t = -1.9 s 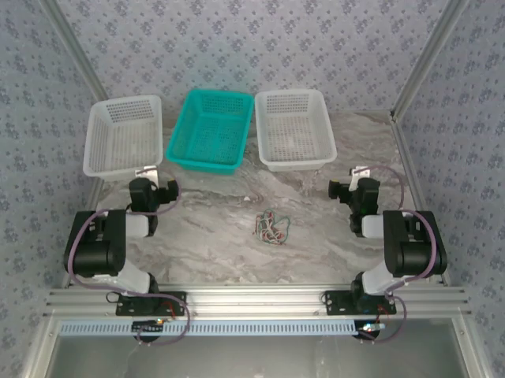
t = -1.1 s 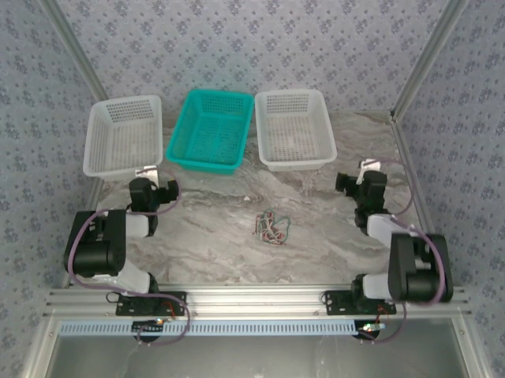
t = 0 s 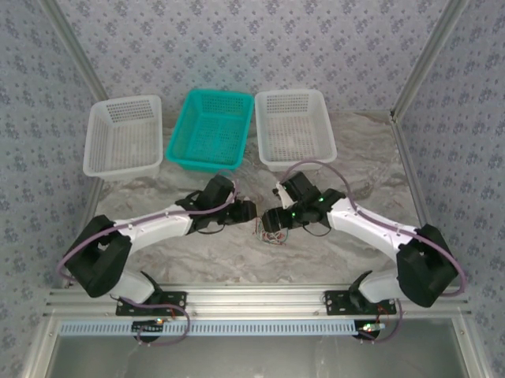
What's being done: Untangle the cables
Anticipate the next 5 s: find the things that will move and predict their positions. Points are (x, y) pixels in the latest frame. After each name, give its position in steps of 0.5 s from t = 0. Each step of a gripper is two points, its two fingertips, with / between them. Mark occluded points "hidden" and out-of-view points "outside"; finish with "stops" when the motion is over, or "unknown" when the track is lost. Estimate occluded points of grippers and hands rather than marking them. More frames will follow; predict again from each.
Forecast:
white cable: (267, 228) (267, 228) (267, 228) (251, 198) (242, 182) (238, 176) (236, 172) (220, 167) (193, 161) (162, 176) hidden
white cable: (271, 230) (271, 230) (274, 230) (285, 223) (278, 218) (269, 216) (267, 217) (280, 207) (301, 191) (301, 179) (287, 190)
red cable: (270, 231) (270, 231) (271, 231) (284, 226) (276, 222) (267, 221) (264, 220) (276, 207) (297, 187) (297, 171) (283, 183)
green cable: (275, 224) (275, 224) (276, 225) (286, 221) (279, 218) (271, 217) (269, 217) (282, 206) (305, 188) (305, 172) (290, 182)
robot's left gripper: (246, 215)/(255, 213) (250, 223)/(257, 221) (259, 225)/(259, 225) (235, 179)/(235, 179) (222, 180)/(222, 180) (228, 170)/(228, 170) (225, 164)/(225, 163) (174, 135)/(175, 135) (156, 145)/(157, 145) (167, 177)/(172, 173) (148, 183)/(156, 176)
robot's right gripper: (266, 225)/(283, 221) (264, 229)/(278, 227) (265, 227)/(275, 226) (296, 217)/(297, 217) (286, 210)/(297, 211) (262, 205)/(284, 190) (253, 228)/(267, 210) (269, 203)/(275, 199) (293, 187)/(296, 186) (293, 171)/(295, 171) (271, 190)/(275, 188)

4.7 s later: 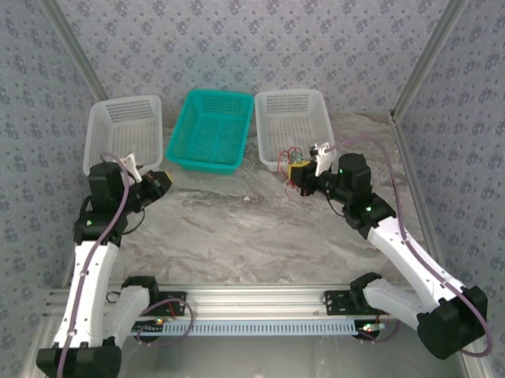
white cable: (148, 187) hidden hidden hidden hidden hidden hidden hidden (134, 146) stops
white cable: (295, 175) (282, 199) (274, 215) (272, 215) (267, 219) stops
red cable: (290, 165) (278, 195) (269, 214) (267, 216) (261, 221) (258, 224) stops
green cable: (298, 165) (284, 193) (275, 210) (273, 212) (266, 216) (262, 218) stops
robot's left gripper: (169, 177)/(170, 177) (129, 213)/(142, 200) (99, 234)/(120, 211) (115, 238)/(129, 216) (131, 224)/(131, 224) (141, 211)/(151, 200) (141, 233)/(154, 218) (154, 224)/(154, 224) (114, 131)/(115, 131) (116, 133)/(130, 123) (170, 115)/(186, 109)
robot's right gripper: (288, 167)/(290, 166) (267, 204)/(272, 202) (264, 211)/(269, 209) (260, 215)/(266, 213) (256, 213)/(271, 206) (251, 192)/(269, 185) (247, 197)/(264, 190) (245, 199)/(261, 191) (246, 196)/(263, 188) (250, 198)/(267, 191) (263, 194)/(281, 188)

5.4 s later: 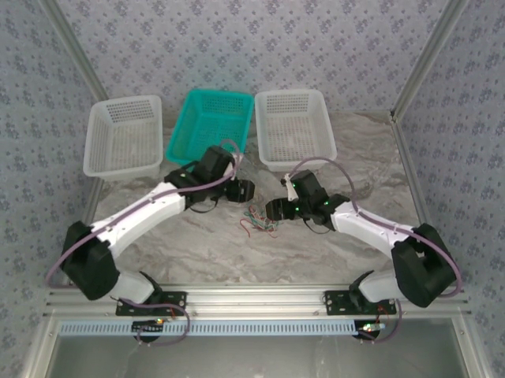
white cable: (264, 220) (264, 220) (264, 220) (264, 217) (266, 204) (259, 205) stops
red cable: (258, 224) (258, 224) (258, 224) (259, 220) (263, 205) (256, 205) (252, 206) (255, 211) stops
green cable: (262, 218) (262, 218) (262, 218) (263, 216) (266, 207) (260, 209) (256, 211) (261, 214) (264, 215) (262, 217) (259, 214)
robot's left gripper: (237, 189)/(251, 191) (253, 211)/(257, 211) (253, 211)/(258, 212) (258, 206)/(259, 206) (260, 189)/(260, 189) (250, 188)/(251, 189) (256, 195)/(256, 195) (261, 198)/(261, 198) (243, 186)/(251, 190) (260, 193)/(262, 195) (254, 193)/(258, 196)
robot's right gripper: (269, 210)/(286, 208) (266, 220)/(278, 220) (266, 223)/(278, 223) (262, 220)/(276, 220) (275, 216)/(278, 216) (267, 205)/(282, 200) (255, 205)/(266, 189) (253, 200)/(254, 199) (253, 198)/(253, 196) (251, 201)/(251, 200) (249, 202)/(250, 201)

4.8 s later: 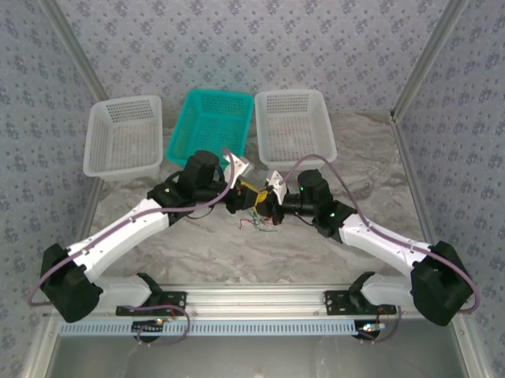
white cable: (259, 211) (253, 202) (248, 195) (248, 192) (253, 193) (237, 196) (246, 197) (248, 198) (255, 194) (272, 206) (279, 217)
red cable: (255, 218) (250, 207) (245, 196) (246, 191) (250, 196) (231, 194) (242, 198) (247, 203) (257, 194) (274, 204) (277, 208)
green cable: (261, 219) (255, 208) (250, 197) (253, 190) (255, 192) (243, 196) (251, 202) (255, 203) (269, 196) (284, 204) (286, 210)
robot's left gripper: (256, 193)/(260, 196) (258, 194)/(258, 194) (240, 176)/(241, 177) (242, 176)/(242, 177) (249, 182)/(249, 182) (234, 175)/(234, 176) (243, 184)/(244, 184) (242, 181)/(242, 181) (209, 159)/(209, 159) (171, 137)/(171, 137) (230, 190)/(241, 191)
robot's right gripper: (250, 202)/(251, 201) (250, 201)/(251, 200) (256, 196)/(258, 193) (260, 199)/(268, 186) (254, 203)/(265, 175) (275, 195)/(286, 173) (250, 200)/(253, 183) (244, 187)/(244, 186) (260, 177)/(261, 176) (290, 193)/(292, 193) (285, 187)/(286, 187)

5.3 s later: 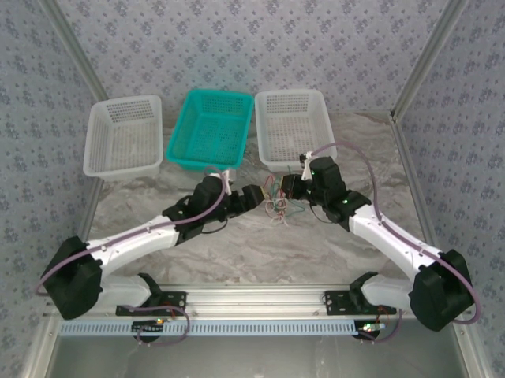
white cable: (276, 206) (276, 205) (275, 204) (258, 195) (240, 186) (224, 189) (222, 197) (222, 194) (219, 185) (235, 190) (250, 196)
red cable: (274, 195) (275, 191) (271, 191) (283, 193) (295, 195) (297, 211) (282, 232) (271, 239) (268, 240) (266, 225) (265, 210)
green cable: (285, 197) (284, 193) (282, 192) (296, 193) (309, 194) (311, 212) (294, 234) (284, 243) (284, 244) (270, 231) (256, 217)
robot's left gripper: (248, 202)/(263, 193) (261, 190)/(272, 190) (266, 197)/(266, 197) (242, 182)/(242, 182) (188, 174)/(188, 174) (141, 154)/(141, 154) (184, 153)/(184, 153) (178, 134)/(179, 134) (180, 135)/(180, 135) (182, 169)/(202, 166) (226, 195)/(245, 204)
robot's right gripper: (282, 181)/(284, 182) (278, 176)/(279, 176) (277, 176)/(279, 176) (298, 169)/(299, 169) (315, 179)/(316, 179) (319, 194)/(320, 195) (297, 202)/(314, 203) (265, 236)/(276, 221) (256, 222)/(256, 220) (249, 184)/(249, 184) (248, 174)/(249, 174)

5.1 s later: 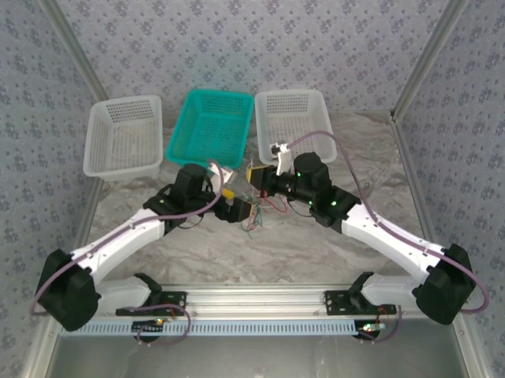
white cable: (253, 197) (250, 182) (261, 169) (244, 168) (229, 177) (232, 185) (237, 186) (237, 184) (237, 183) (245, 184) (264, 185)
red cable: (264, 207) (256, 199) (255, 185) (236, 190) (226, 202) (230, 204) (231, 196) (229, 197) (230, 196) (232, 196) (220, 200)
green cable: (253, 214) (251, 206) (253, 196) (235, 203) (225, 213) (229, 216) (231, 213) (230, 213) (231, 211) (231, 207) (219, 211)
robot's left gripper: (233, 196)/(252, 207) (244, 196)/(251, 202) (248, 195)/(249, 196) (244, 188)/(246, 190) (220, 214)/(222, 215) (225, 211)/(227, 212) (226, 206)/(228, 208) (223, 206)/(225, 208) (223, 205)/(225, 206) (226, 199)/(228, 200) (216, 210)/(218, 210)
robot's right gripper: (248, 172)/(248, 172) (244, 165)/(245, 165) (278, 145)/(279, 145) (317, 152)/(317, 153) (343, 135)/(344, 136) (254, 207)/(264, 200) (243, 202)/(246, 199) (248, 206)/(251, 202) (244, 207)/(244, 206) (271, 177)/(271, 177) (314, 168)/(315, 169)

